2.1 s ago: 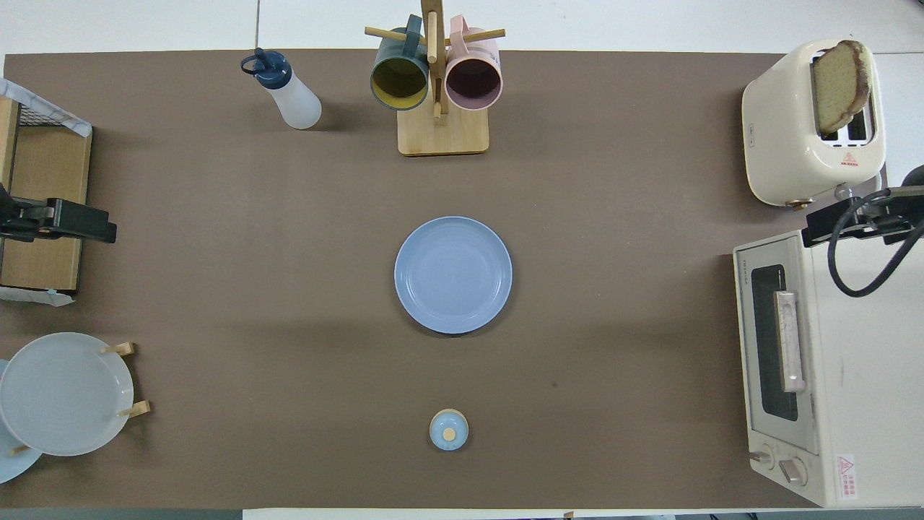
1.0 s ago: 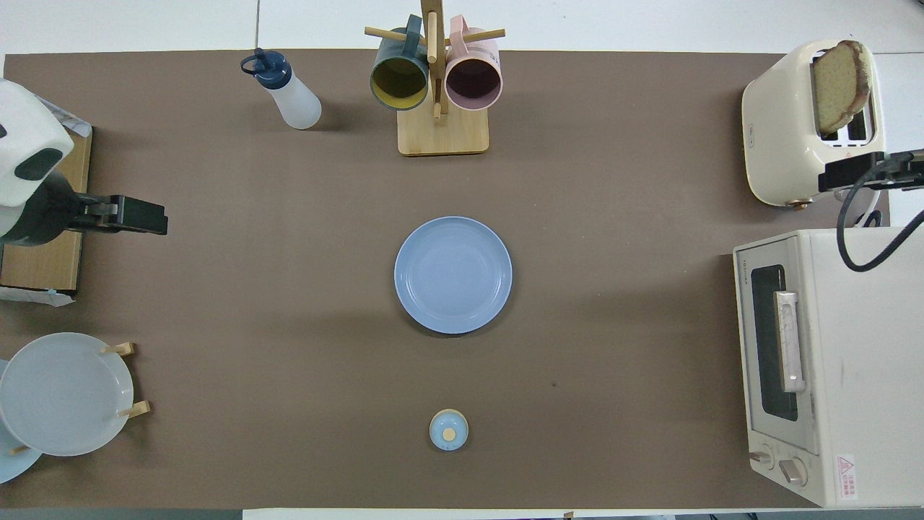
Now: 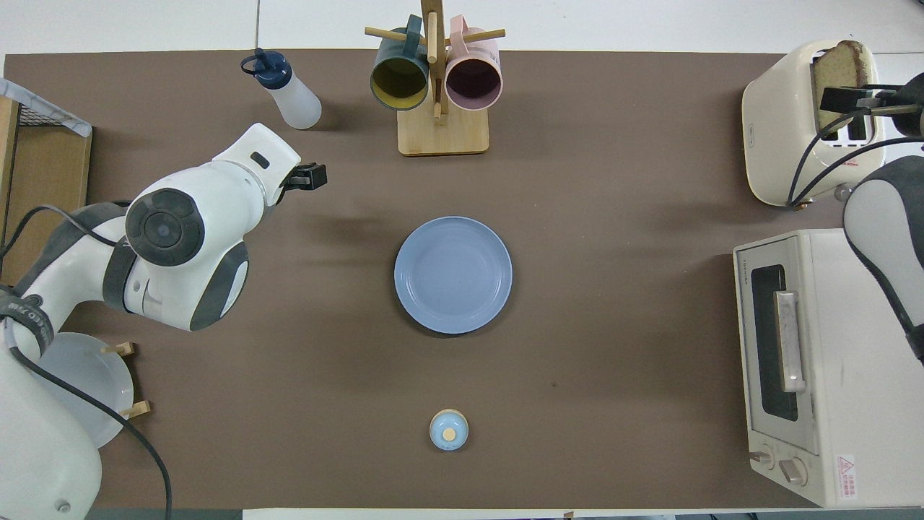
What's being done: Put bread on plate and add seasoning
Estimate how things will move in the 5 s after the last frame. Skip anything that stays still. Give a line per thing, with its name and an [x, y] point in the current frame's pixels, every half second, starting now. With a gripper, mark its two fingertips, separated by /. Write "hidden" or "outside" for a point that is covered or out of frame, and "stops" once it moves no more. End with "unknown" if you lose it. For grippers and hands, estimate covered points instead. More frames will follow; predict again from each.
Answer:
slice of bread: [839, 90] [836, 88] [833, 91] [813, 90] [778, 87] [627, 148] [453, 244] [431, 268] [429, 271] [427, 276] [437, 270]
squeeze bottle with blue cap: [289, 94] [289, 94] [289, 94] [289, 94] [289, 94] [289, 94] [289, 94] [289, 94] [289, 94] [284, 88] [253, 87]
robot's left gripper: [310, 165]/[255, 167] [318, 127]/[266, 136] [309, 110]/[259, 122] [316, 101]/[267, 114] [311, 87]/[262, 99] [313, 89]/[262, 98] [314, 88]/[263, 97] [313, 84]/[263, 93] [309, 86]/[273, 92] [299, 82]/[274, 87] [266, 83]/[242, 86]
robot's right gripper: [896, 94]/[825, 95] [858, 82]/[825, 80] [845, 88]/[839, 88] [878, 87]/[874, 86] [792, 67]/[788, 68] [644, 121]/[640, 122] [445, 231]/[441, 232] [427, 257]/[423, 258] [423, 261]/[420, 262] [422, 268]/[419, 268] [452, 262]/[448, 262]

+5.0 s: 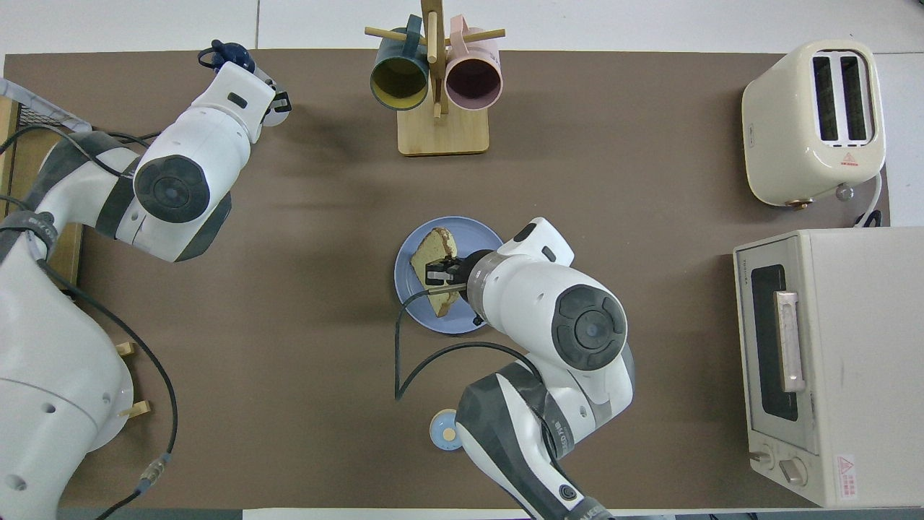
slice of bread: [437, 270] [454, 262] [464, 266] [469, 266] [469, 266] [469, 266] [469, 266] [469, 266] [469, 266] hidden [469, 266]
squeeze bottle with blue cap: [253, 87] [247, 109] [266, 150] [272, 189] [268, 277] [282, 336] [284, 343] [283, 345] [283, 342] [290, 334] [290, 329]
robot's left gripper: [265, 84]/[241, 87] [276, 135]/[250, 134] [278, 145]/[253, 145] [287, 194]/[263, 181] [280, 303]/[266, 276] [281, 371]/[278, 339] [283, 377]/[280, 346] [283, 377]/[280, 345] [283, 374]/[279, 342] [291, 362]/[285, 330] [290, 360]/[281, 329]
robot's right gripper: [453, 262]/[449, 262] [478, 247]/[475, 247] [504, 258]/[460, 258] [520, 242]/[459, 241] [476, 267]/[411, 253] [419, 311]/[372, 288] [346, 349]/[307, 324] [340, 347]/[312, 328] [336, 340]/[326, 333] [348, 310]/[340, 302] [344, 295]/[338, 287]

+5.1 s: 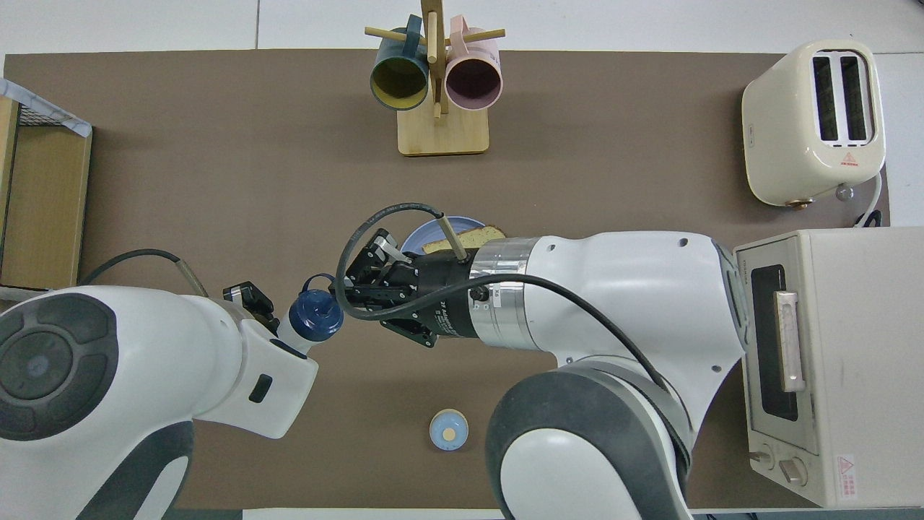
squeeze bottle with blue cap: [290, 328] [298, 342] [306, 361] [303, 363] [300, 359] [297, 356] [295, 354] stops
robot's left gripper: [289, 361]/[280, 330] [289, 384]/[282, 352] [292, 396]/[285, 365] [290, 396]/[283, 365] [281, 387]/[274, 356] [279, 384]/[272, 353] [276, 382]/[269, 351] [272, 377]/[265, 346] stops
robot's right gripper: [345, 296]/[338, 287] [358, 262]/[354, 254] [369, 253]/[357, 227] [408, 273]/[364, 222] [408, 273]/[364, 222] [418, 274]/[370, 228] [421, 275]/[371, 232] [421, 275]/[371, 232] [439, 278]/[380, 250] [441, 278]/[381, 251] [462, 283]/[398, 265]

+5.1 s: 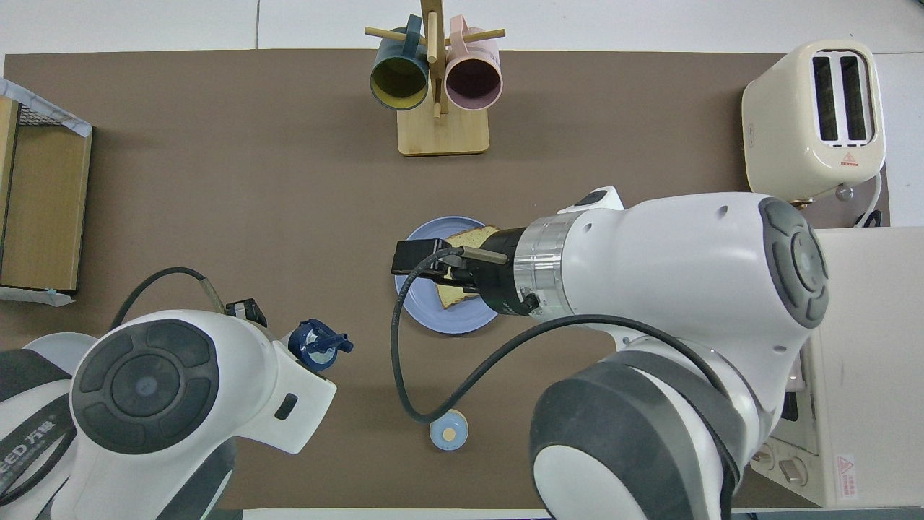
squeeze bottle with blue cap: [292, 350] [293, 347] [295, 344] [296, 341] hidden [361, 280] hidden [361, 276] [363, 269] [370, 260] [378, 252]
robot's left gripper: [272, 376]/[265, 345] [272, 367]/[265, 336] [272, 366]/[264, 336] [269, 354]/[262, 324] [330, 326]/[323, 299] [330, 315]/[323, 288] [338, 281]/[332, 255] [340, 279]/[334, 253] [357, 279]/[356, 254] [332, 242]/[335, 218] [341, 239]/[346, 215]
robot's right gripper: [464, 283]/[400, 267] [472, 282]/[407, 271] [472, 282]/[407, 271] [501, 275]/[434, 277] [549, 270]/[482, 267] [549, 270]/[482, 267] [657, 257]/[591, 244] [817, 206]/[745, 214] [827, 192]/[752, 206] [834, 212]/[763, 222] [862, 207]/[788, 214]

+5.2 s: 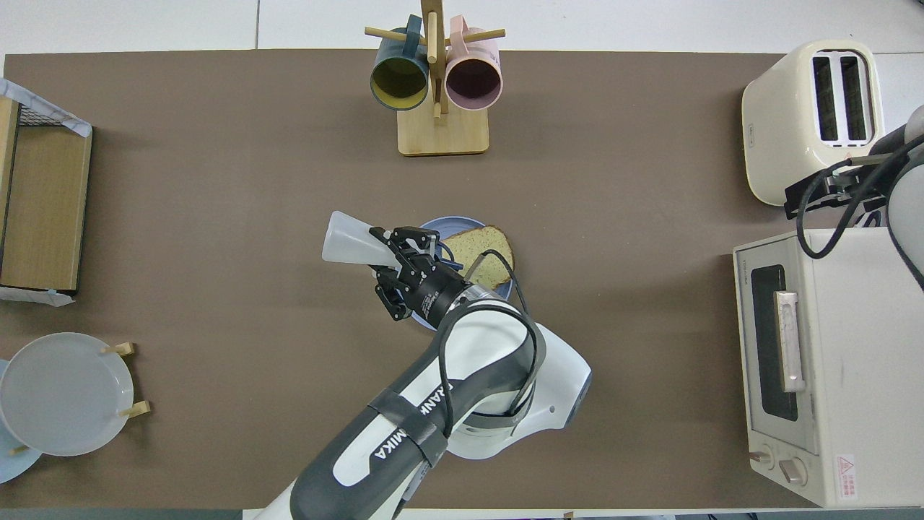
squeeze bottle with blue cap: [381, 248] [369, 226] [388, 238] [381, 238] [357, 222] [394, 255] [349, 226] [271, 174] [237, 144] [247, 126] [256, 111]
robot's left gripper: [364, 252]/[371, 229] [354, 232]/[360, 210] [366, 240]/[374, 218] [360, 242]/[367, 220] [342, 230]/[348, 207] [378, 260]/[385, 238] [323, 232]/[319, 209] [258, 197]/[231, 177] [256, 131]/[226, 126] [259, 112]/[233, 112] [272, 110]/[248, 107]
robot's right gripper: [861, 206]/[787, 213] [876, 204]/[800, 212] stops

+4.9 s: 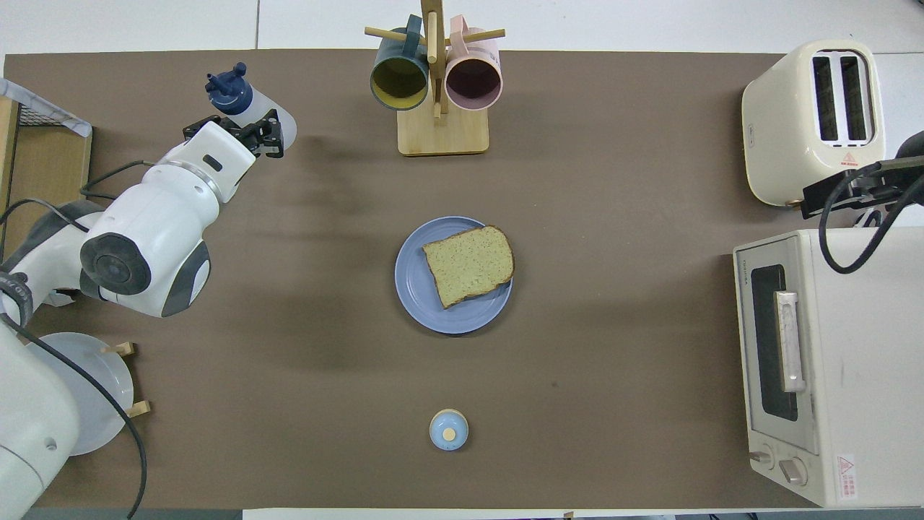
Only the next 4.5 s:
squeeze bottle with blue cap: [256, 111] [263, 109] [269, 109] stops
robot's left gripper: [270, 111]/[246, 108] [279, 106]/[256, 102] [284, 105]/[261, 101] [286, 111]/[267, 106] [292, 120]/[248, 110] [285, 143]/[234, 132] [322, 202]/[267, 193] [307, 205]/[239, 200] [126, 199]/[41, 189] [87, 208]/outside

